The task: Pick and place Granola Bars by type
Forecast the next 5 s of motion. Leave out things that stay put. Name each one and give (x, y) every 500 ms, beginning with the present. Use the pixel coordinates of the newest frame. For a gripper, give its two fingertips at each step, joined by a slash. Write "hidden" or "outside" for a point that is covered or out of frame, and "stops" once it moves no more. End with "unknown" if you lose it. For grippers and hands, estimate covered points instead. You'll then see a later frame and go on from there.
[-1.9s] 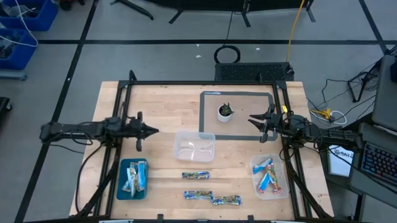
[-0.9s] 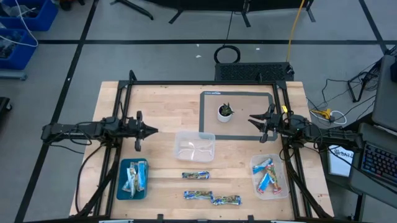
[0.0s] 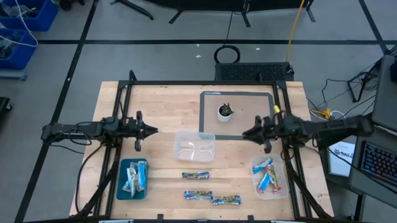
blue-green granola bar: (226, 200) (226, 200) (226, 200) (226, 200) (225, 201) (216, 189) (199, 157) (194, 147) (195, 141) (195, 143) (197, 144)
robot's right gripper: (243, 136)/(243, 133) (237, 189)/(236, 185) (233, 204)/(233, 198) (232, 204)/(232, 195) (231, 198)/(231, 198) (225, 191)/(225, 191) (205, 155)/(205, 155) (199, 148)/(199, 148) (200, 142)/(200, 142) (200, 142)/(200, 140) (198, 160)/(197, 156)

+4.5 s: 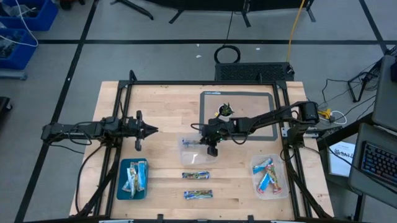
blue-green granola bar: (195, 175) (195, 175) (195, 175) (195, 175) (195, 179) (195, 182) (194, 182) (200, 177) (210, 157) (222, 129) (225, 129)
robot's right gripper: (200, 142)/(200, 140) (198, 160)/(197, 156) (207, 183)/(206, 178) (206, 179)/(204, 172) (206, 178)/(204, 171) (205, 183)/(204, 182) (204, 183)/(204, 182) (212, 177)/(211, 176) (220, 151)/(220, 151) (233, 131)/(233, 131) (233, 122)/(233, 122)

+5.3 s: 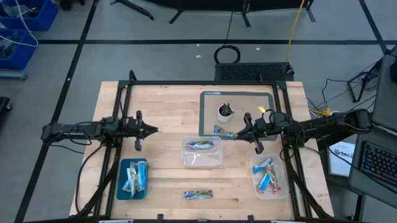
blue-green granola bar: (226, 133) (226, 146) (225, 125) (224, 134) (218, 147) (200, 157) stops
robot's right gripper: (234, 135)/(234, 135) (237, 147)/(237, 146) (233, 129)/(233, 129) (232, 134)/(232, 134) (229, 150)/(229, 149) (211, 157)/(211, 157) (208, 156)/(208, 156) (207, 157)/(207, 155) (205, 157)/(205, 152) (212, 173)/(210, 168) (218, 203)/(214, 194)

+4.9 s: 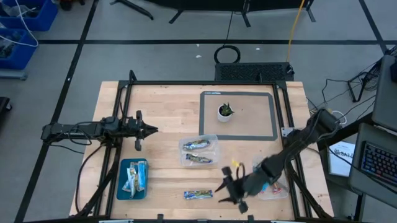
blue-green granola bar: (198, 195) (198, 195) (198, 195) (198, 195) (197, 196) (202, 208) (219, 218) (243, 222) (214, 182) (207, 171) (214, 180)
robot's right gripper: (218, 199)/(215, 191) (212, 196)/(210, 188) (211, 199)/(209, 190) (210, 199)/(208, 191) (208, 196)/(206, 192) (207, 198)/(207, 198) outside (249, 219)/(249, 219) (214, 175)/(214, 175) (209, 151)/(209, 151) (246, 200)/(246, 200)

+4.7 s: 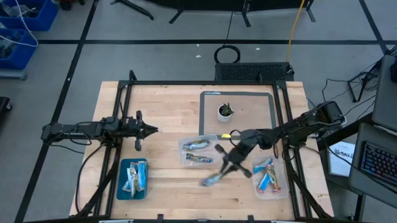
blue-green granola bar: (197, 145) (197, 145) (197, 145) (197, 145) (197, 145) (197, 145) (197, 145) (201, 145) (207, 144) stops
blue-green granola bar: (199, 159) (199, 159) (199, 159) (199, 159) (199, 159) (199, 159) (199, 159) (203, 159) (207, 160) stops
blue-green granola bar: (212, 180) (216, 179) (220, 179) (218, 169) (209, 143) (208, 131) (209, 122) (207, 132) (205, 147) (203, 152) (202, 155)
robot's right gripper: (217, 175)/(217, 175) (257, 212)/(256, 212) (236, 198)/(236, 198) (232, 164)/(232, 164) (224, 143)/(224, 143) (218, 125)/(218, 125) (226, 123)/(226, 123) (205, 139)/(205, 139) (213, 153)/(213, 153) (211, 155)/(211, 155) (209, 156)/(209, 153)

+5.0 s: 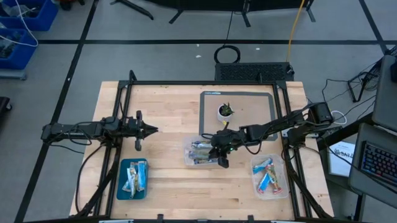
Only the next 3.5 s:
robot's right gripper: (209, 156)/(209, 153) (214, 152)/(213, 145) (243, 132)/(243, 125) (249, 130)/(249, 123) (247, 134)/(247, 128) stops

